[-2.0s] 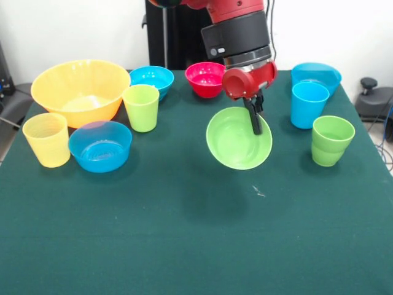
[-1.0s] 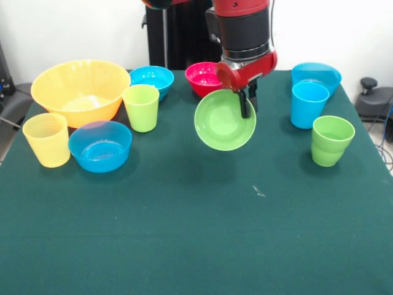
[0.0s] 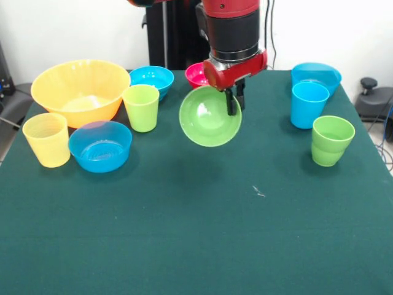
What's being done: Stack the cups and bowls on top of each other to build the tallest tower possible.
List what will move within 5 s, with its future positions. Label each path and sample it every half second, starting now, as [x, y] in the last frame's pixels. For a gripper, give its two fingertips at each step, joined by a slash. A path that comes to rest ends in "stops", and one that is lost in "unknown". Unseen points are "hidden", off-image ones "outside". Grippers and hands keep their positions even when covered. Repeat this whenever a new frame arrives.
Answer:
green bowl: [210, 116] [191, 98] [188, 105] [208, 159] [221, 157] [217, 153] [211, 146] [184, 149] [156, 153] [130, 154] [138, 153]
gripper: [234, 110]/[234, 110] [216, 94]/[216, 94] [220, 119]/[220, 119] [255, 158]/[255, 158] [259, 151]/[259, 151] [255, 148]/[255, 148] [238, 146]/[238, 146] [216, 153]/[216, 153] [194, 157]/[194, 157] [165, 159]/[165, 159] [190, 156]/[190, 156]

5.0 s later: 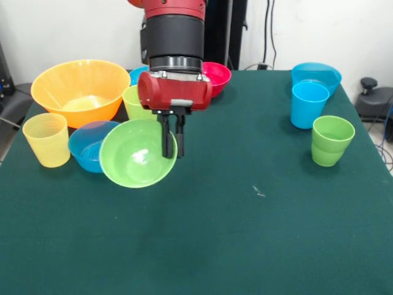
green bowl: [138, 153] [175, 152] [202, 152] [209, 150] [205, 150] [201, 150] [200, 152] [201, 151] [196, 149] [192, 161] [189, 163]
gripper: [191, 155]/[191, 155] [218, 155]/[218, 155] [241, 152]/[241, 152] [242, 152]/[242, 152] [236, 151]/[236, 151] [232, 151]/[232, 151] [231, 153]/[231, 153] [232, 152]/[232, 152] [225, 151]/[225, 151] [232, 150]/[213, 153] [232, 150]/[213, 153]

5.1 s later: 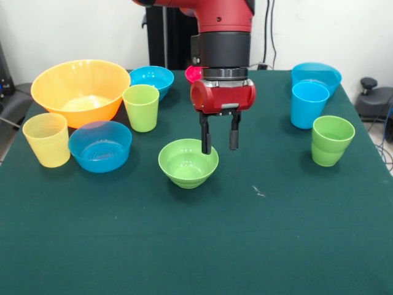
gripper: [232, 150]/[213, 153] [229, 150]/[209, 153] [196, 145]/[174, 148] [193, 142]/[171, 146] [234, 143]/[213, 147] [252, 142]/[231, 146] [250, 139]/[230, 144] [224, 135]/[205, 141] [212, 105]/[194, 110] [227, 105]/[209, 112] [248, 100]/[231, 108]

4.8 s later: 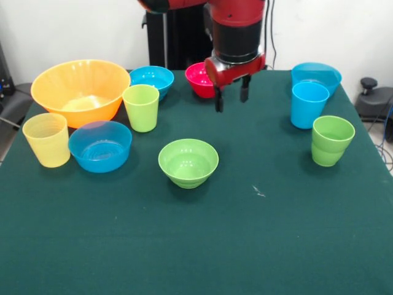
gripper: [243, 102]/[226, 110] [268, 90]/[250, 98] [297, 77]/[280, 85] [320, 76]/[306, 84] [323, 81]/[309, 89] [315, 100]/[300, 107] [307, 107]/[292, 115] [313, 113]/[298, 120] [320, 113]/[303, 120] [318, 116]/[301, 122] [322, 122]/[305, 128]

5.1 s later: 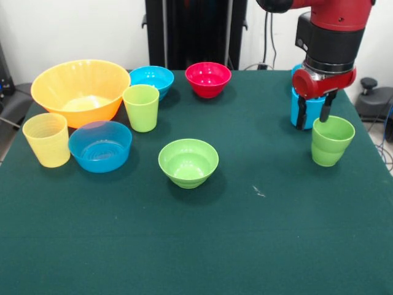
green ridged cup: [331, 141] [331, 141] [331, 141] [331, 141] [331, 141] [330, 141] [320, 144] [319, 144] [315, 147] [286, 153] [268, 152]
gripper: [322, 123]/[305, 129] [326, 124]/[309, 130] [326, 126]/[308, 132] [328, 135]/[311, 140] [324, 143]/[307, 148] [314, 151]/[298, 155] [305, 154]/[304, 154] [304, 155]/[304, 155] [298, 158]/[298, 158] [265, 165]/[265, 165] [246, 161]/[246, 161]

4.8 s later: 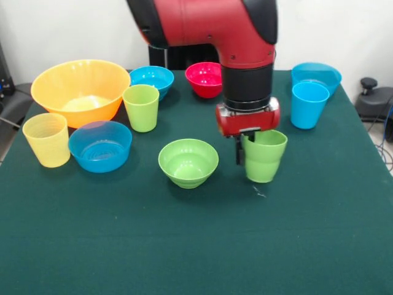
green ridged cup: [263, 155] [274, 148] [287, 143] [283, 138] [268, 137] [268, 136] [266, 128] [252, 120] [234, 117] [217, 118] [200, 120]
gripper: [247, 164]/[247, 164] [258, 159]/[258, 159] [275, 156]/[275, 156] [271, 150]/[271, 150] [252, 150]/[252, 150] [253, 150]/[253, 150] [257, 142]/[257, 142] [237, 132]/[237, 132] [219, 129]/[219, 129] [205, 133]/[205, 133] [189, 135]/[189, 135]

